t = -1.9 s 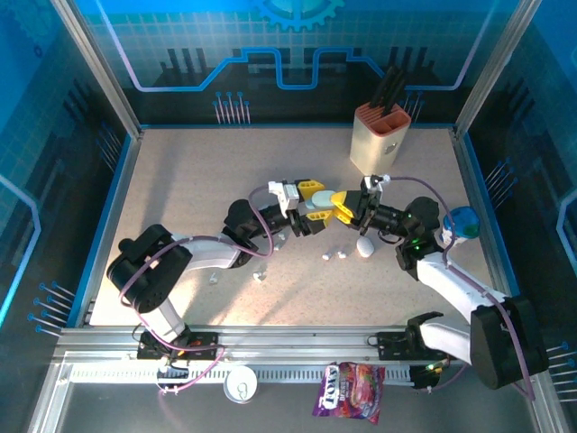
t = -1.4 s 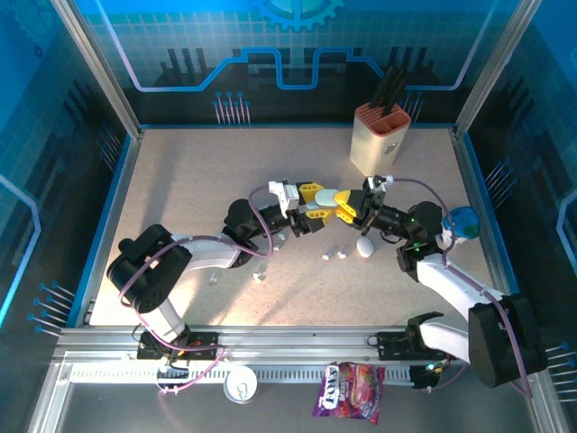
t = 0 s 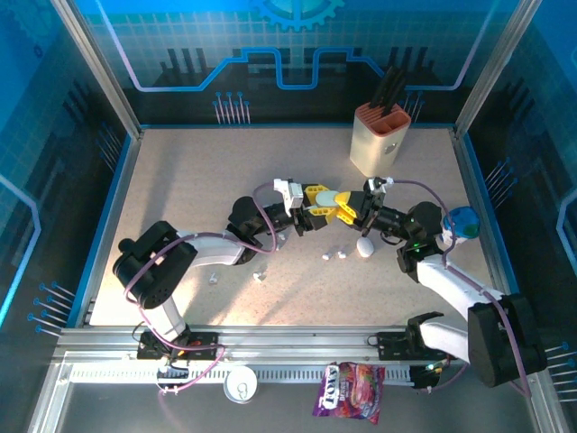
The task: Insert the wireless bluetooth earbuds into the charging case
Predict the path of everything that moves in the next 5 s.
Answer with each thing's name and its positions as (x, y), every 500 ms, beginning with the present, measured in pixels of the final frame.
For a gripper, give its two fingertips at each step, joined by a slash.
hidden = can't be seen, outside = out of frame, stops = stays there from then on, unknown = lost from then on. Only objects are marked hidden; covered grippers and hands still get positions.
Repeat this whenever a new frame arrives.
mint green charging case: (328, 199) (329, 199) (326, 202) (320, 206) (312, 213) (310, 215) (304, 209) (290, 203) (278, 198) stops
robot's left gripper: (332, 193)/(336, 207) (333, 195)/(337, 209) (334, 198)/(337, 209) (322, 204)/(325, 215) (315, 215)/(318, 226) (313, 213)/(315, 224) (313, 215)/(315, 226) (301, 212)/(304, 222) (281, 200)/(285, 210) stops
robot's right gripper: (336, 199)/(334, 204) (337, 199)/(335, 203) (343, 195)/(337, 209) (354, 198)/(362, 195) (316, 224)/(331, 196) (313, 218)/(330, 192) (318, 200)/(339, 179) (323, 190)/(342, 177) (307, 206)/(322, 207) (270, 218)/(282, 218) (268, 228)/(279, 228)

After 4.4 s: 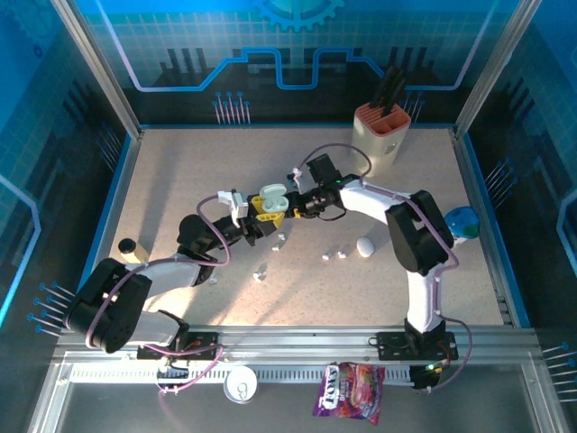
pale wireless earbud: (282, 236) (282, 236) (282, 236) (281, 238) (281, 242) (281, 246) stops
robot's right gripper: (275, 215)/(288, 216) (267, 227)/(279, 227) (269, 230)/(280, 230) (272, 235)/(280, 235) (273, 238)/(280, 238) (276, 242)/(283, 242) (279, 244)/(283, 244) (278, 246)/(282, 246) (277, 249)/(282, 248) (279, 250)/(283, 249) (282, 246)/(285, 245)

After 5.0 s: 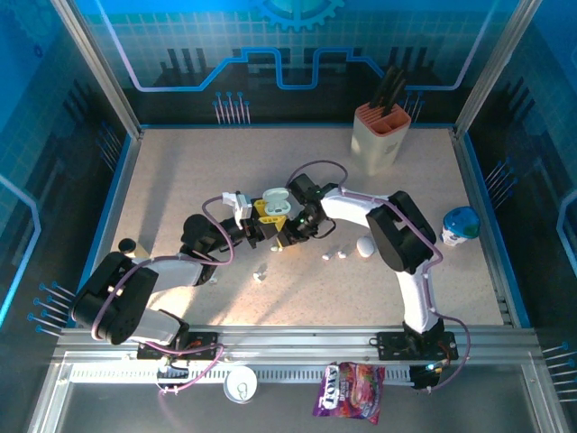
pale wireless earbud: (280, 248) hidden hidden hidden (316, 244) (316, 244) (315, 245) (311, 248) (308, 249) (307, 249) hidden
robot's right gripper: (282, 246)/(285, 245) (315, 243)/(319, 242) (314, 246)/(323, 245) (314, 245)/(322, 244) (312, 243)/(321, 243) (311, 237)/(320, 237) (309, 240)/(317, 240) (309, 244)/(315, 244) (307, 245)/(312, 246) stops

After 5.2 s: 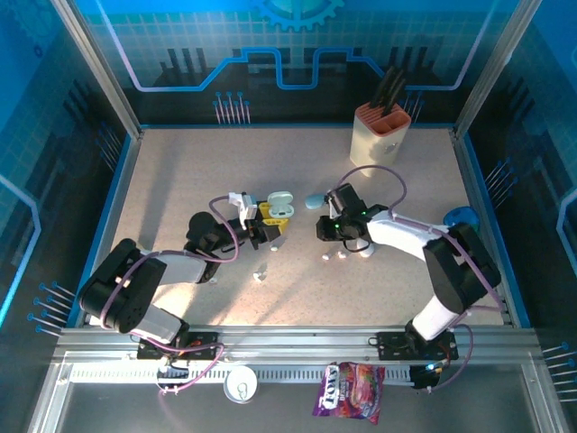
pale wireless earbud: hidden hidden hidden hidden (306, 210) (290, 208) (288, 207) (285, 207) (283, 207) (282, 205) (280, 203)
robot's right gripper: (320, 232)/(326, 232) (343, 232)/(348, 233) (344, 231)/(349, 231) (332, 216)/(336, 215) (304, 213)/(307, 210) (293, 204)/(296, 202) (291, 205)/(294, 203) (295, 202)/(305, 194) (320, 206)/(331, 209) (290, 246)/(301, 252) (275, 244)/(283, 251)

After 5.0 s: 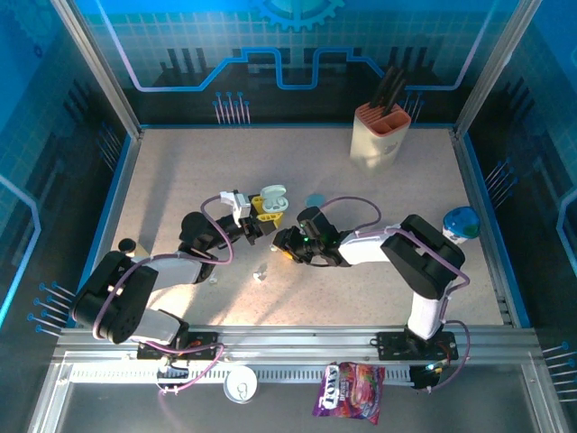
mint green charging case: (275, 200) (274, 199) (274, 199) (274, 200) (275, 201) (277, 206) (282, 215) stops
pale wireless earbud: (280, 203) (280, 202) (279, 202) (280, 203) (280, 204) (283, 208) (287, 216) (288, 216) hidden hidden hidden
pale wireless earbud: (274, 248) (272, 247) (270, 246) (280, 246) (295, 246) (305, 244) (310, 237) (297, 219) (290, 218) (283, 220) (282, 220)
robot's left gripper: (278, 201)/(282, 211) (277, 200)/(282, 211) (277, 200)/(281, 210) (277, 200)/(281, 210) (277, 201)/(281, 211) (280, 206)/(285, 216) (283, 213)/(287, 223) stops
robot's right gripper: (275, 244)/(283, 250) (271, 245)/(277, 250) (268, 243)/(273, 247) (270, 242)/(273, 245) (296, 244)/(299, 247) (309, 241)/(313, 243) (315, 236)/(319, 238) (302, 218)/(306, 219) (288, 218)/(292, 219) stops

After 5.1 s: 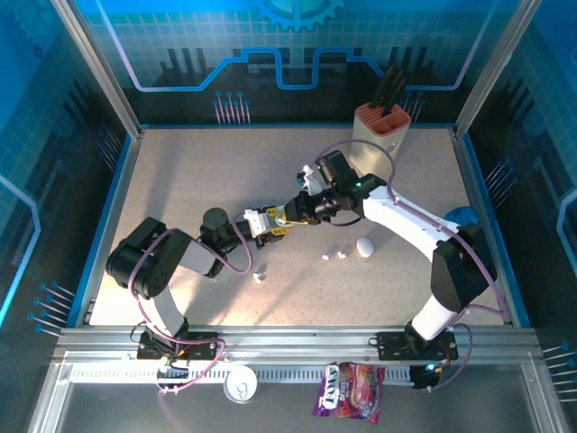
mint green charging case: (286, 216) (287, 217) (287, 218) (288, 219) (287, 219) (285, 211) (284, 202) (283, 201) (298, 209) (318, 222) (323, 222)
robot's left gripper: (287, 214)/(291, 225) (287, 215)/(291, 226) (288, 217)/(292, 228) (288, 217)/(292, 228) (288, 215)/(292, 226) (287, 206)/(291, 216) (287, 199)/(292, 208) (287, 199)/(291, 207) (282, 193)/(295, 219) (283, 198)/(295, 227) (285, 209)/(294, 237)
robot's right gripper: (284, 219)/(290, 220) (286, 220)/(290, 221) (286, 221)/(289, 222) (281, 220)/(291, 222) (300, 213)/(312, 213) (289, 203)/(303, 207) (283, 204)/(291, 210) (285, 199)/(288, 204) (305, 203)/(309, 207) (318, 220)/(323, 224) (326, 215)/(347, 217)

